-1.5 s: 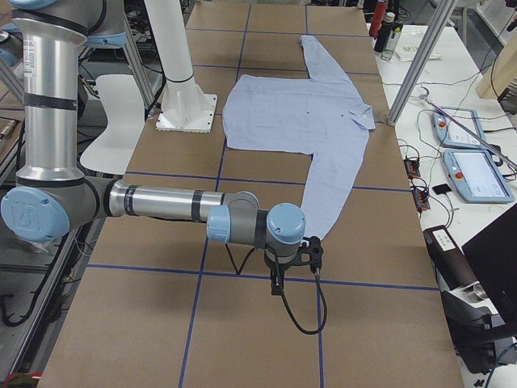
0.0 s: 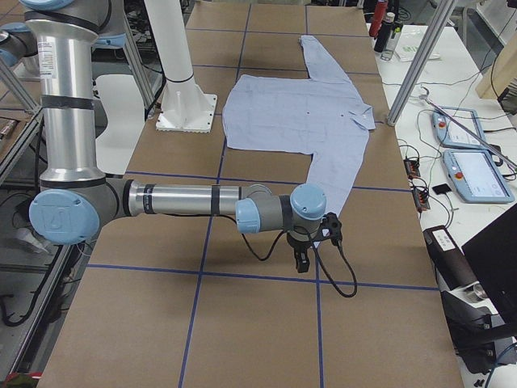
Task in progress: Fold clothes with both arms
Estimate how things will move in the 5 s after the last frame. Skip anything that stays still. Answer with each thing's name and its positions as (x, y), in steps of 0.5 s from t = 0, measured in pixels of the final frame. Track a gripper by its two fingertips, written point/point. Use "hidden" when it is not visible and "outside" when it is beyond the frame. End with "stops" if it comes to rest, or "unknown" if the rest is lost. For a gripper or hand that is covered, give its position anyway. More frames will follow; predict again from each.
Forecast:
robot's right gripper: (293, 242)/(298, 269) (302, 230)/(307, 254) (306, 227)/(311, 250) (305, 221)/(310, 243) (300, 219)/(304, 241) (298, 224)/(301, 244) (298, 228)/(300, 244) (298, 227)/(300, 242) (298, 230)/(299, 240) (299, 233)/(300, 234) (306, 211)/(307, 212)

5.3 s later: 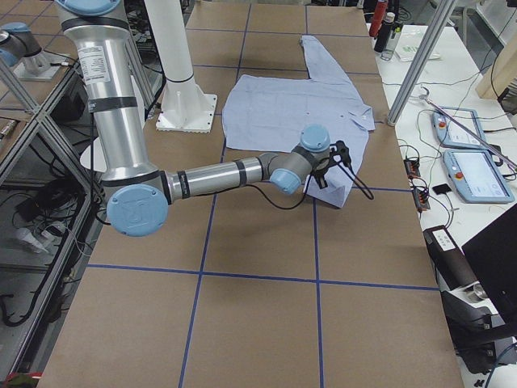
robot's left gripper: outside outside outside outside outside outside outside outside/(295, 3) (304, 11)/(304, 17) (313, 20)/(315, 26) (313, 34)/(315, 39)
robot's right gripper: (318, 182)/(318, 183) (332, 123)/(332, 124) (333, 78)/(333, 79) (329, 75)/(329, 76) (322, 86)/(322, 87) (317, 73)/(319, 77) (311, 66)/(319, 78) (308, 64)/(313, 77) (308, 79)/(310, 93) (309, 85)/(309, 99) (310, 88)/(310, 102)

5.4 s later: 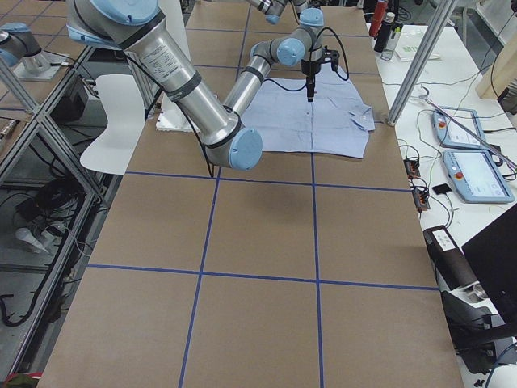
robot's left gripper: (310, 35)/(312, 40) (308, 35)/(310, 40) (308, 35)/(310, 39) (309, 36)/(310, 39) (309, 37)/(310, 38) (311, 37)/(311, 37) (318, 27)/(318, 27) (334, 21)/(334, 21) (337, 40)/(337, 40) (334, 57)/(334, 57) (332, 60)/(332, 60)
robot's right gripper: (311, 87)/(310, 102) (311, 87)/(311, 102) (311, 87)/(311, 101) (311, 87)/(311, 102) (311, 88)/(311, 102) (311, 88)/(311, 103) (305, 100)/(304, 116) (297, 124)/(298, 139) (295, 135)/(298, 151) stops

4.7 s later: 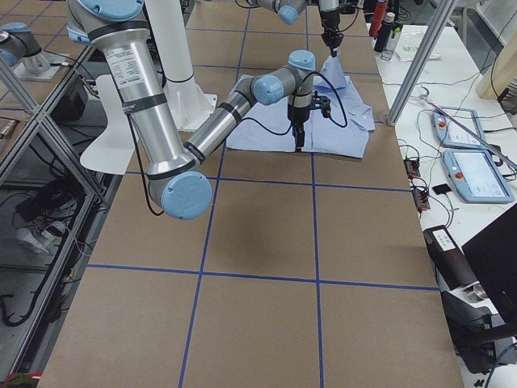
robot's left gripper: (334, 58)/(334, 58) (330, 62)/(330, 63) (323, 71)/(323, 71) (316, 87)/(316, 87) (318, 101)/(318, 101) (318, 112)/(319, 112) (317, 108)/(318, 107) (312, 101)/(315, 102) (301, 74)/(304, 77) (293, 58)/(294, 60) (293, 56)/(294, 59)
robot's right gripper: (295, 136)/(298, 152) (295, 137)/(298, 152) (296, 137)/(299, 152) (295, 137)/(298, 153) (295, 137)/(298, 152) (295, 136)/(298, 152) (296, 136)/(299, 152) (296, 132)/(298, 148) (280, 124)/(280, 141) (257, 126)/(254, 143) (242, 128)/(239, 144)

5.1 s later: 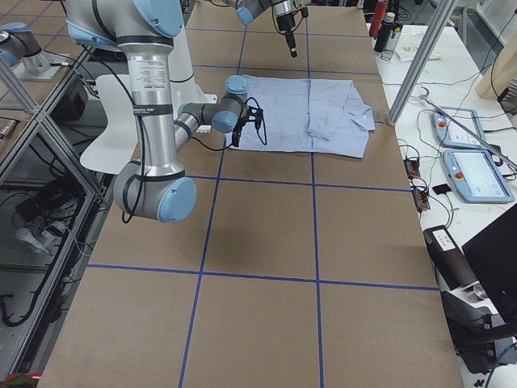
robot's right gripper: (240, 130)/(237, 146) (233, 134)/(231, 148) (229, 137)/(226, 150) (226, 137)/(225, 150) (226, 137)/(224, 149) (226, 138)/(224, 149) (226, 139)/(225, 150) (226, 142)/(225, 150) (226, 143)/(225, 151) (226, 144)/(225, 150) (225, 146)/(225, 146)

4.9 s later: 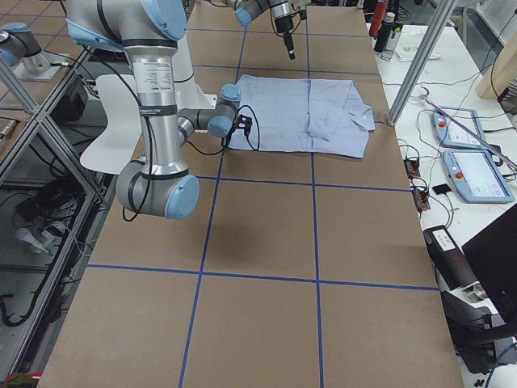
robot's left gripper: (292, 58)/(293, 60) (292, 58)/(293, 60) (291, 58)/(292, 61) (281, 57)/(283, 62) (267, 61)/(269, 68) (249, 71)/(252, 78) (245, 74)/(248, 81) stops
robot's right gripper: (225, 146)/(225, 148) (226, 143)/(226, 143) (230, 134)/(230, 134) (236, 128)/(236, 128) (239, 126)/(239, 126) stops

